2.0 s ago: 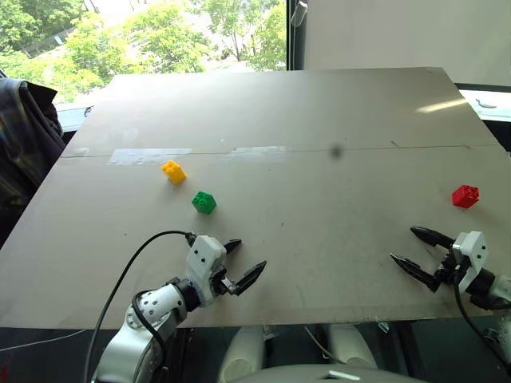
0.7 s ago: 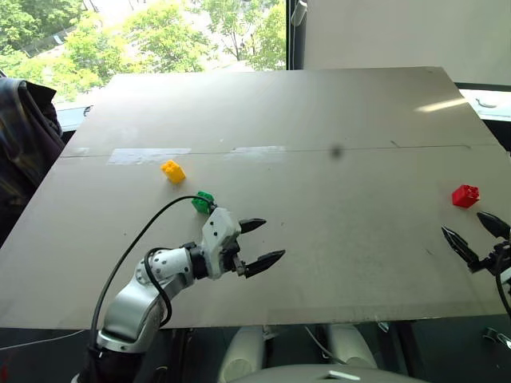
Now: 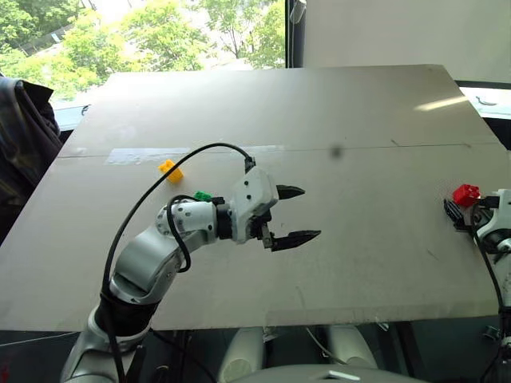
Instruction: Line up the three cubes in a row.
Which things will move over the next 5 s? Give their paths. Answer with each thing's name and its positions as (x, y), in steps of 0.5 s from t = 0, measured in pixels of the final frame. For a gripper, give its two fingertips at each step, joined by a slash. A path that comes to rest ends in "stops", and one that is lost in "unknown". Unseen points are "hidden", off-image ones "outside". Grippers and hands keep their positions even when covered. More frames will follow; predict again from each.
red cube: (466, 195) (461, 195) (386, 207) (363, 224) (346, 228) (346, 222) (347, 215) (352, 219) (353, 216) stops
left gripper: (305, 191)/(321, 231) (308, 192)/(323, 234) (295, 207)/(311, 247) (288, 211)/(302, 251) (292, 202)/(305, 243) (282, 206)/(296, 246) (272, 210)/(286, 250) (271, 212)/(285, 251) (275, 212)/(288, 252) (263, 209)/(282, 244) (243, 204)/(268, 232)
right gripper: (480, 197)/(444, 199) (467, 191)/(443, 192) (392, 205)/(370, 207) (368, 220)/(346, 226) (339, 218)/(333, 239) (338, 213)/(336, 234) (336, 209)/(339, 228) (335, 201)/(343, 232) (336, 196)/(345, 229) (338, 193)/(346, 228) (342, 189)/(347, 228)

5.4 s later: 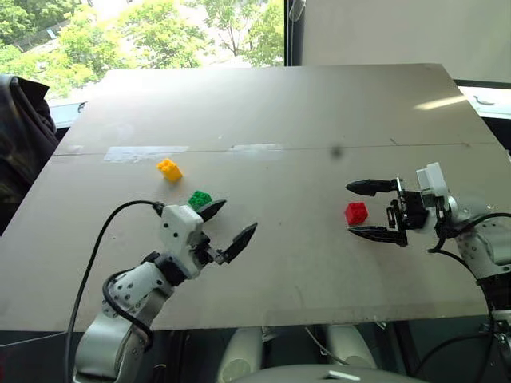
green cube: (200, 202) (205, 200) (207, 199) (210, 199) (260, 204) (300, 208) (311, 212) (315, 215) (317, 217) stops
yellow cube: (169, 170) (175, 168) (177, 168) stops
left gripper: (227, 200)/(257, 223) (195, 197)/(229, 207) (192, 195)/(223, 201) (200, 199)/(221, 201) (255, 201)/(267, 211) (296, 202)/(303, 218) (308, 204)/(314, 225) (314, 203)/(318, 232) (301, 200)/(308, 230) (223, 189)/(245, 206) (156, 178)/(193, 184)
right gripper: (346, 187)/(347, 228) (376, 194)/(371, 235) (407, 203)/(399, 243) (409, 203)/(399, 243) (415, 208)/(404, 247) (418, 214)/(405, 253) (419, 216)/(405, 255) (420, 218)/(405, 255) (419, 216)/(405, 254) (411, 205)/(399, 242) (405, 197)/(394, 233)

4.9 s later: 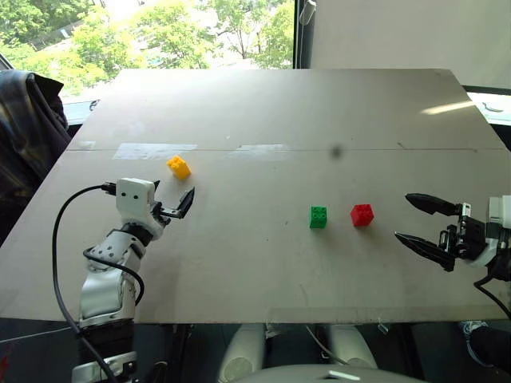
yellow cube: (178, 168) (180, 167) (182, 167) (185, 166) (222, 172) (271, 198) (285, 218) (283, 221) (281, 220) stops
left gripper: (160, 180)/(195, 187) (160, 171)/(197, 174) (169, 164)/(201, 166) (176, 163)/(198, 163) (216, 170)/(233, 175) (268, 192)/(277, 208) (287, 208)/(290, 232) (285, 207)/(287, 234) (282, 201)/(283, 231) (279, 199)/(281, 229) (275, 199)/(278, 230)
right gripper: (405, 195)/(394, 233) (407, 200)/(395, 235) (411, 200)/(397, 236) (413, 199)/(398, 235) (412, 199)/(398, 235) (413, 203)/(398, 239) stops

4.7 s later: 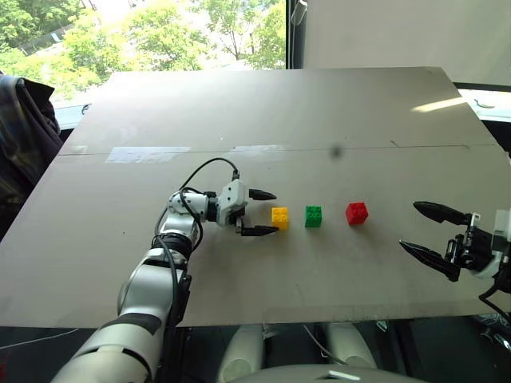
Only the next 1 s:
left gripper: (277, 198)/(279, 228) (274, 199)/(276, 231) (250, 214)/(261, 245)
right gripper: (413, 204)/(398, 240) (411, 206)/(398, 244) (413, 229)/(400, 263)

